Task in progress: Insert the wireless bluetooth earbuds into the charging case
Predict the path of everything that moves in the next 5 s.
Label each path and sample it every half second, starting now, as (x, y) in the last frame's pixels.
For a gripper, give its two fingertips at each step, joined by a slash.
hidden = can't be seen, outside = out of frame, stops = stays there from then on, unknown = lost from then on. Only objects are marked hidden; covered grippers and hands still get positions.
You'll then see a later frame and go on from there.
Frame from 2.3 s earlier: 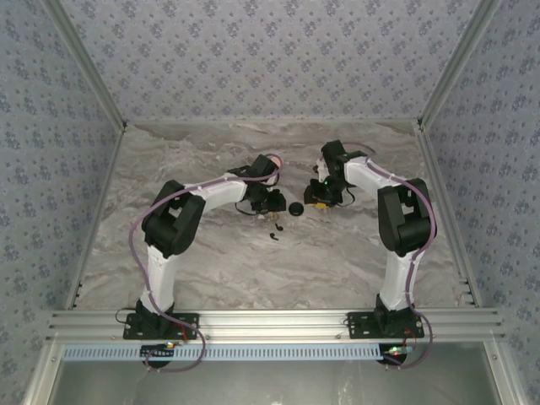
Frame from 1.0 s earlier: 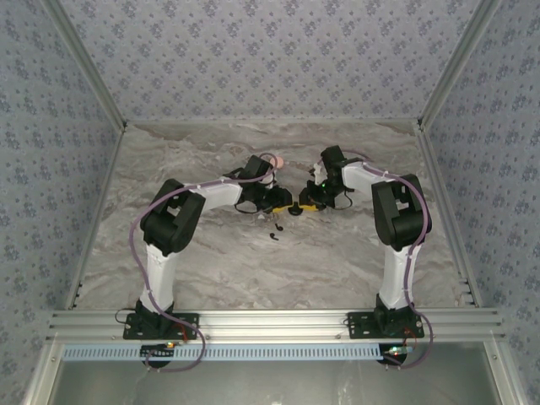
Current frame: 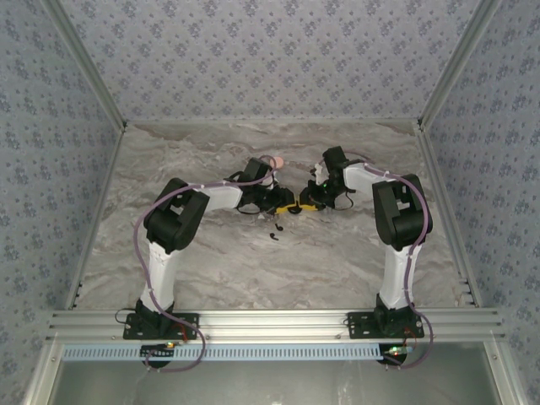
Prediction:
black round charging case: (295, 207) (295, 207) (295, 207) (294, 207) (284, 199) (280, 171) stops
robot's left gripper: (289, 209)/(295, 204) (290, 208)/(295, 205) (290, 208)/(296, 204) (292, 207)/(295, 205) (281, 199)/(284, 197) (276, 171)/(279, 171) (276, 170)/(278, 170) (277, 171)/(279, 171) stops
robot's right gripper: (300, 206)/(303, 207) (299, 205)/(304, 207) (300, 205)/(303, 207) (300, 205)/(305, 208) (310, 184)/(317, 188) (304, 168)/(311, 171) (289, 167)/(295, 169) (285, 167)/(289, 168) stops

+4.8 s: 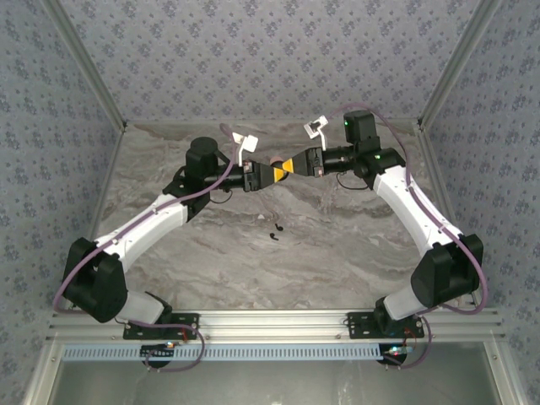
black round charging case: (279, 170) (280, 170) (280, 170) (278, 172) (278, 181) stops
robot's left gripper: (279, 172)/(282, 174) (278, 172)/(282, 173) (281, 173)/(283, 174) (276, 176)/(279, 177) (277, 181)/(280, 185) (280, 183)/(282, 188) (281, 185)/(283, 190) stops
robot's right gripper: (284, 167)/(286, 167) (285, 166)/(286, 166) (285, 166)/(286, 166) (292, 166)/(301, 165) (285, 180)/(295, 176) (285, 185)/(295, 180) (286, 183)/(297, 177) (288, 178)/(299, 173) (289, 176)/(302, 171) (295, 173)/(309, 169) (287, 182)/(299, 176)

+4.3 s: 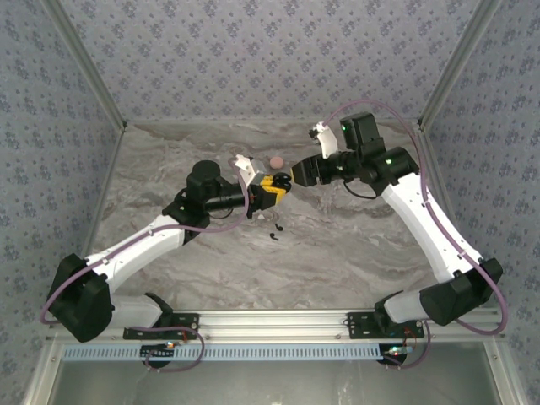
black round charging case: (282, 182) (281, 182) (281, 182) (278, 182) (267, 184) (257, 186) (252, 188) stops
robot's left gripper: (281, 186)/(283, 191) (281, 187)/(283, 191) (282, 189)/(284, 193) (278, 185)/(281, 189) (266, 187)/(269, 191) (256, 191)/(260, 195) (251, 193)/(255, 196) stops
robot's right gripper: (292, 174)/(306, 169) (290, 179)/(303, 174) (286, 182)/(299, 177) (290, 181)/(304, 175) (297, 197)/(310, 195) (284, 219)/(293, 218) (274, 226)/(277, 226) (273, 229)/(277, 229) (280, 228)/(284, 228) (291, 228)/(296, 226) (295, 226)/(300, 224)

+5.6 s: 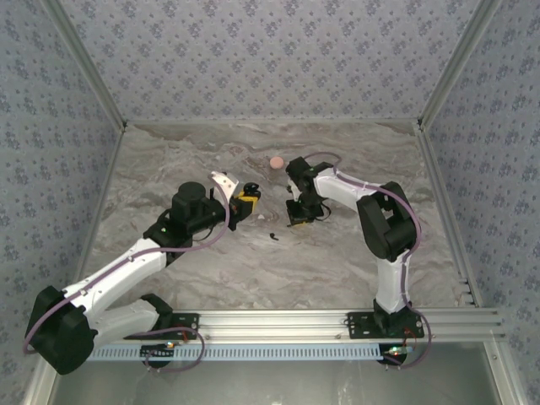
robot's right gripper: (295, 224)/(298, 224) (298, 225)/(299, 225) (294, 220)/(296, 220) (291, 220)/(293, 220) (292, 216)/(296, 216) (282, 216)/(292, 215) (282, 218)/(292, 218) stops

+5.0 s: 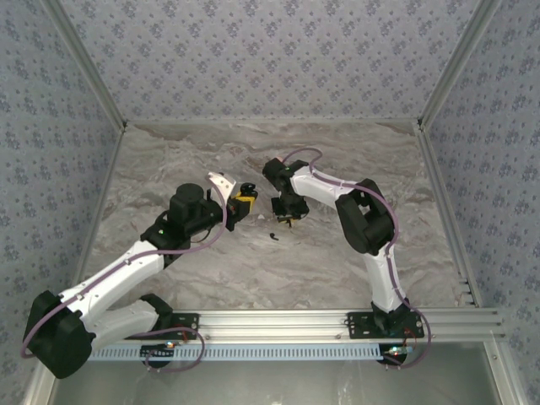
black round charging case: (248, 191) (251, 192) (255, 193) (258, 196) (262, 196) (269, 192) (270, 189) (271, 187) (271, 186) stops
black earbud: (289, 222) (294, 217) (299, 210) (297, 199) (289, 191) (275, 184) (273, 185) (273, 186) hidden hidden hidden
robot's left gripper: (248, 196)/(252, 199) (250, 197)/(253, 200) (254, 198)/(258, 200) (258, 202)/(261, 204) (262, 201)/(265, 203) (270, 196)/(273, 198) (272, 195)/(275, 197) (273, 192)/(276, 194) (273, 190)/(276, 192) stops
robot's right gripper: (285, 220)/(291, 220) (292, 216)/(297, 216) (294, 206)/(299, 206) (292, 195)/(296, 195) (289, 184)/(293, 184) (275, 175)/(280, 175) (273, 175)/(277, 174) stops

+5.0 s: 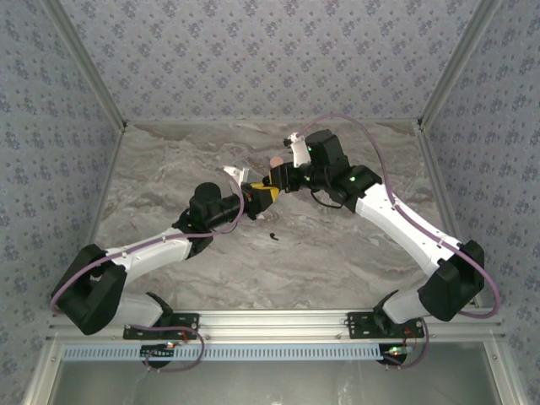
black round charging case: (270, 183) (270, 182) (270, 183) (269, 184) (267, 186) (262, 188) (251, 189) (239, 189) (232, 192) stops
black earbud: hidden hidden hidden hidden hidden hidden (255, 191) (242, 191) (236, 193) stops
robot's left gripper: (273, 188)/(276, 189) (273, 186)/(276, 188) (273, 186)/(276, 188) (272, 189)/(275, 191) (268, 191)/(271, 194) (265, 193)/(268, 196) (249, 194)/(253, 196) (238, 196)/(242, 198) (230, 197)/(235, 199) stops
robot's right gripper: (270, 175)/(275, 174) (269, 176)/(275, 175) (269, 179)/(277, 176) (272, 178)/(282, 175) (272, 182)/(282, 178) (274, 186)/(285, 182) (284, 204)/(295, 200) (275, 231)/(284, 227) (268, 236)/(277, 232) stops

